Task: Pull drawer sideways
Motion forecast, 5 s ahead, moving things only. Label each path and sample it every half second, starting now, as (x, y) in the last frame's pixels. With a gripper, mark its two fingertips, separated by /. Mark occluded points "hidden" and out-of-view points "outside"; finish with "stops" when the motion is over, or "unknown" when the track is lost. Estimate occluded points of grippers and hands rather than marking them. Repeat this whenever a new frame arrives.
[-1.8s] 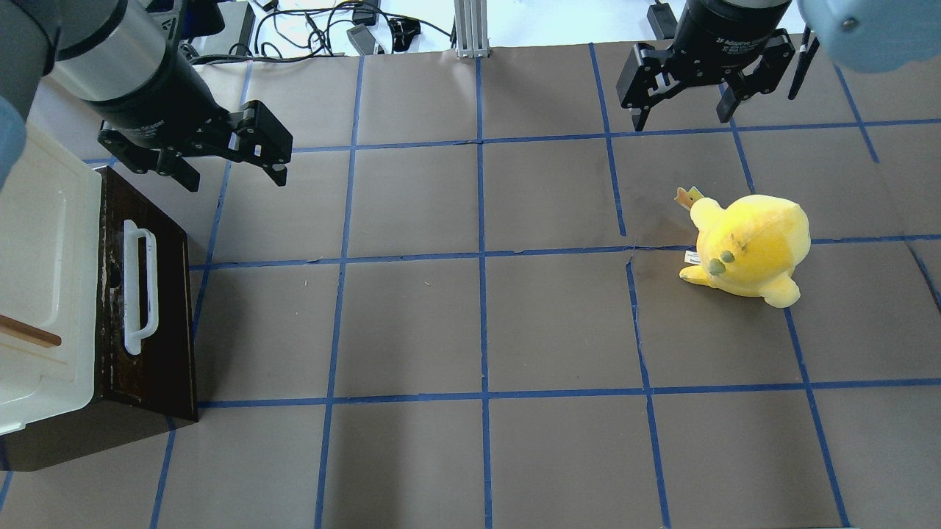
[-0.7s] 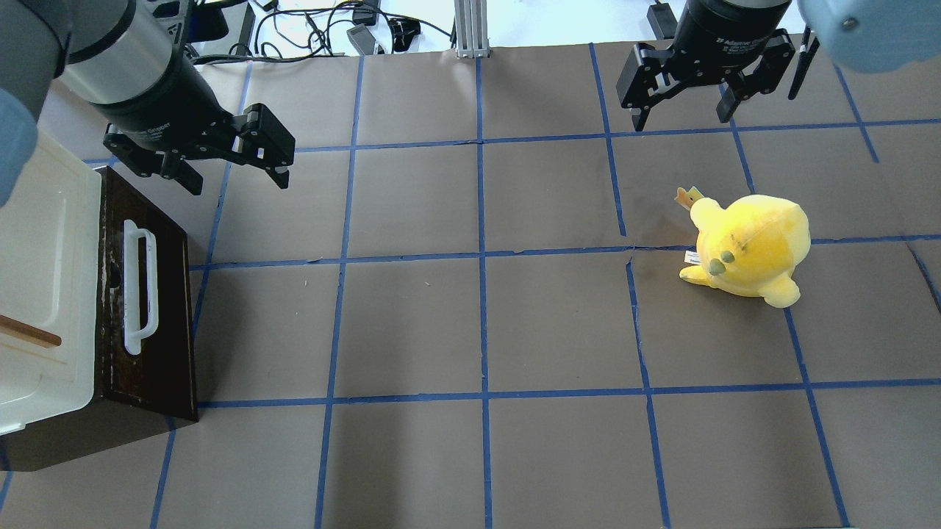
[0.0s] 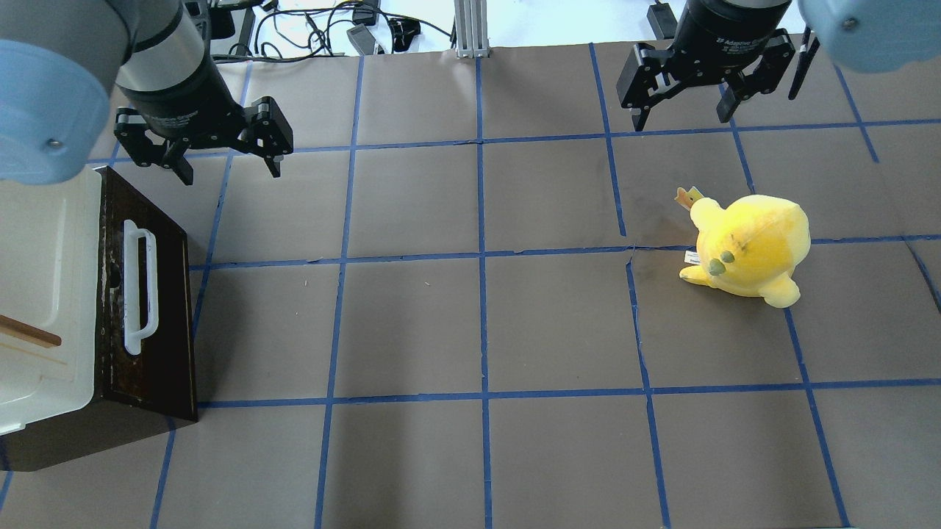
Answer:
robot's left gripper: (194, 184)/(272, 178) (189, 206)/(262, 211) (189, 244)/(254, 255) (160, 258)/(219, 280) (138, 244)/(189, 278) (132, 240)/(176, 278) (130, 252)/(174, 287) (119, 259)/(159, 289) (120, 262)/(156, 289) (124, 259)/(158, 286) (127, 263)/(156, 286)

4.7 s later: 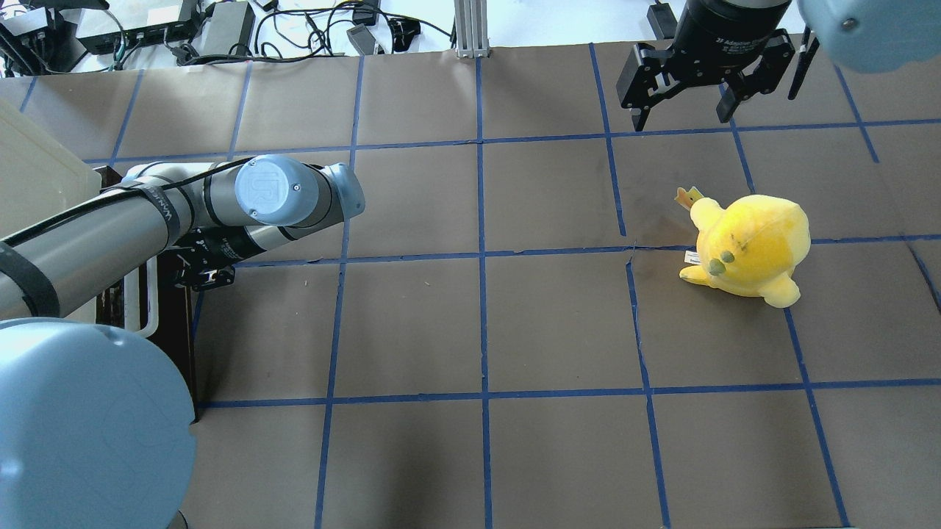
brown wooden drawer with white handle: (91, 295) (91, 295) (91, 295) (91, 295) (91, 295) (91, 295) (92, 295) (97, 294) (107, 292) (119, 291) (130, 289)
robot's left gripper: (125, 261)/(157, 285) (131, 265)/(156, 284) (135, 264)/(158, 282) (137, 268)/(154, 281) (139, 270)/(152, 279) (141, 268)/(152, 277) (141, 266)/(153, 275) (148, 265)/(160, 274) (160, 263)/(171, 271) (174, 262)/(185, 270) (186, 258)/(197, 266)

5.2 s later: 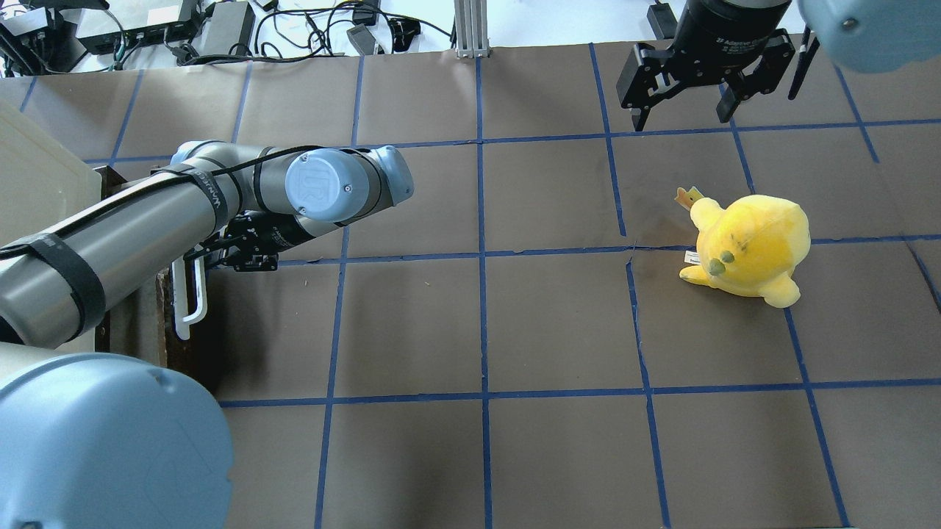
brown wooden drawer with white handle: (132, 288) (141, 287) (149, 285) (153, 285) (155, 284) (158, 284) (162, 284) stops
robot's left gripper: (189, 258)/(200, 266) (196, 255)/(208, 263) (205, 252)/(216, 260) (210, 251)/(221, 259) (214, 252)/(225, 260) (217, 251)/(228, 259) (220, 251)/(231, 259) (223, 250)/(235, 258) (214, 239)/(246, 263) (209, 210)/(258, 247) (220, 188)/(288, 218)

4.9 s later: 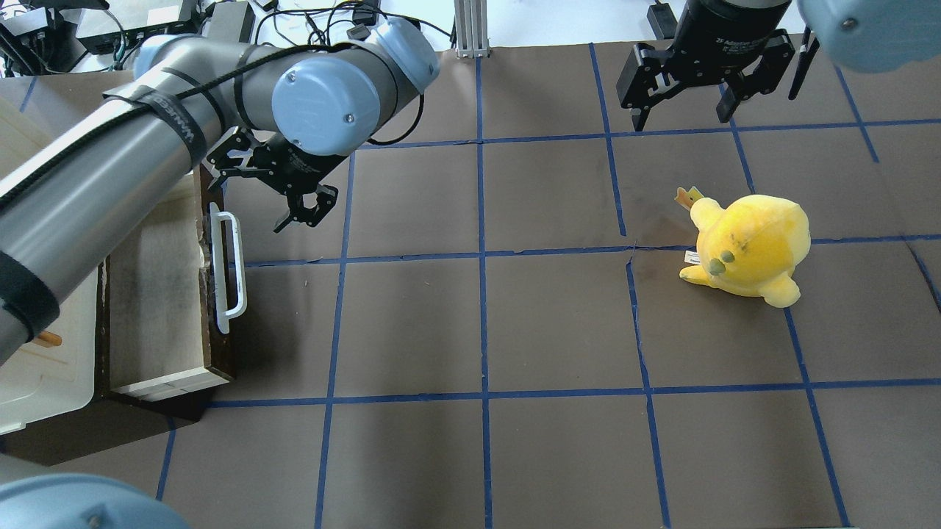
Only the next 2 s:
robot's left gripper: (217, 189)/(280, 222) (230, 184)/(306, 205) (244, 167)/(320, 185) (237, 142)/(308, 160) (237, 136)/(310, 148)

